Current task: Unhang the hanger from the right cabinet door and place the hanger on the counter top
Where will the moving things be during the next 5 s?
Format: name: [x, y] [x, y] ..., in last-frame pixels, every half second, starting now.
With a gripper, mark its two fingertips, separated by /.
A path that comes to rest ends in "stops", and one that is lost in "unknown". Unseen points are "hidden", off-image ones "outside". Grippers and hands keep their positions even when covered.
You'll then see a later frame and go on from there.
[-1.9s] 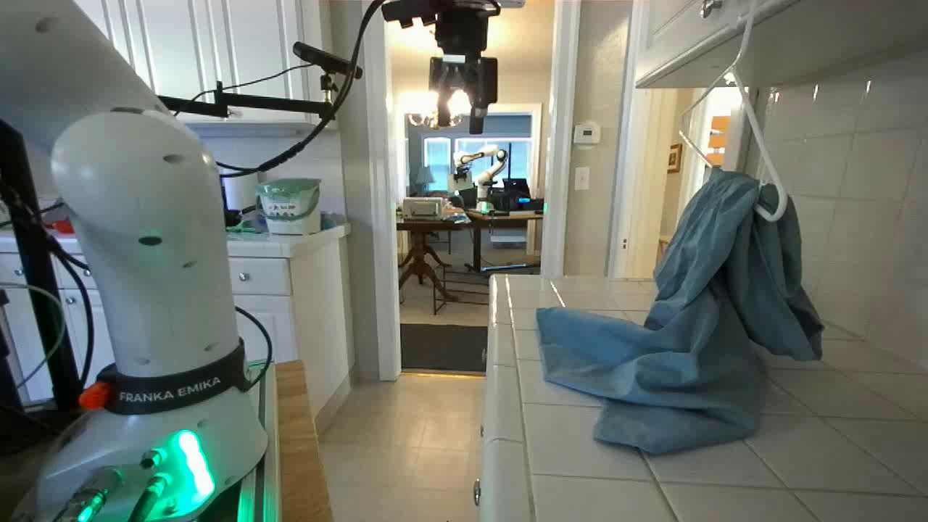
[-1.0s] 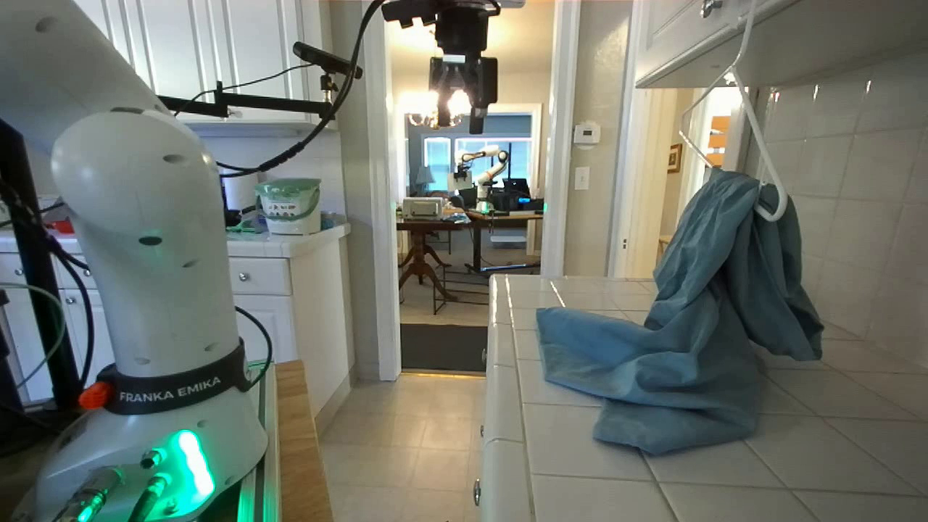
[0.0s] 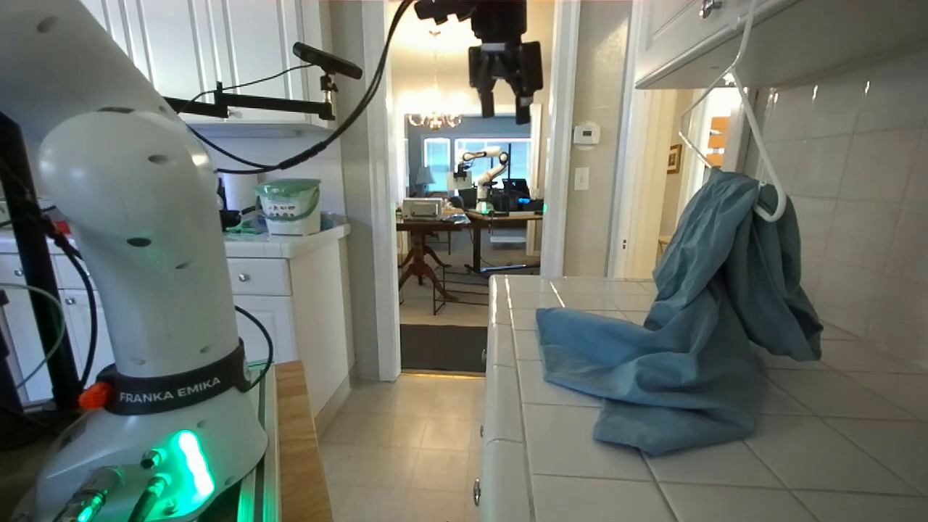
white plastic hanger: [735, 128] [735, 128] [735, 128] [735, 128] [735, 128] [735, 128] [739, 127] [748, 124] [742, 123] [740, 110] [699, 137]
gripper: [525, 122]/[493, 117] [626, 89]/[584, 95] [691, 72]/[648, 87] [724, 50]/[689, 63] [744, 32]/[709, 44] [762, 28]/[731, 36] [764, 31]/[752, 34] [759, 32]/[755, 33] [752, 33]/[748, 33] [764, 13]/[761, 13] [734, 45]/[732, 45]

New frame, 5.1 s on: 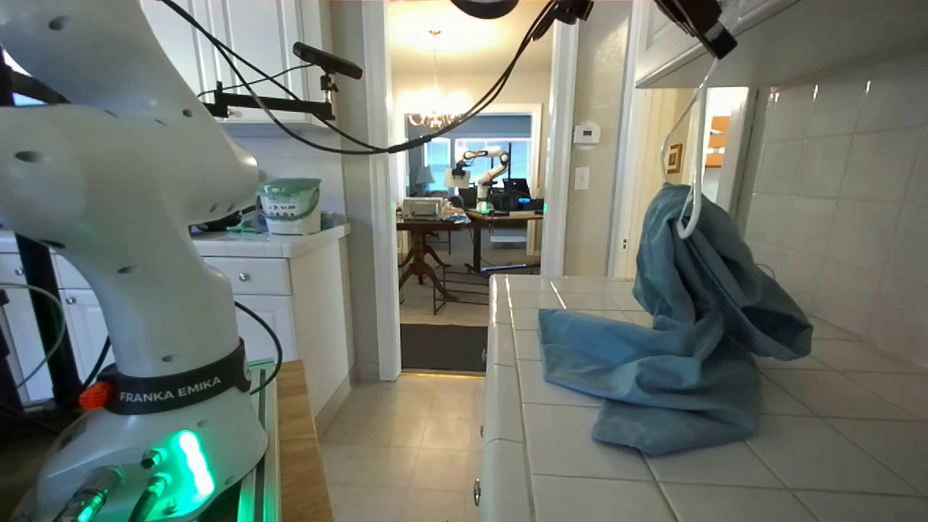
white plastic hanger: [693, 141] [673, 184] [695, 254] [725, 319] [770, 376] [814, 433] [842, 455] [845, 426] [848, 396] [838, 432] [822, 468]
blue cloth: [682, 332] [666, 345] [660, 359] [656, 369] [657, 372] [658, 375] stops
gripper: [729, 50]/[727, 50] [693, 110]/[692, 109] [755, 172]/[757, 170] [837, 291]/[844, 288] [878, 382]/[886, 379] [913, 421]/[922, 419] outside outside outside outside outside

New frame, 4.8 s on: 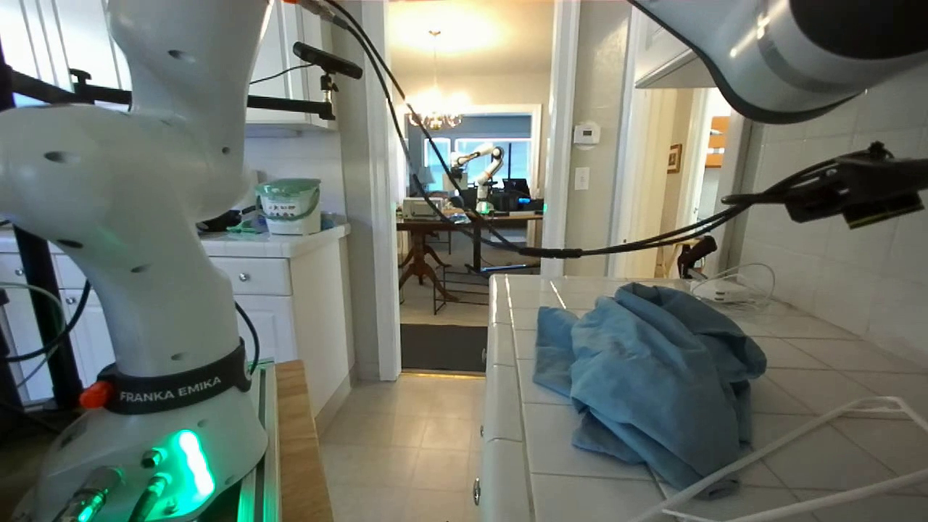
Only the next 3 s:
white plastic hanger: [829, 467] [812, 470] [795, 473] stops
gripper: outside outside outside outside outside [889, 217]/[832, 211] [790, 119]/[750, 139]

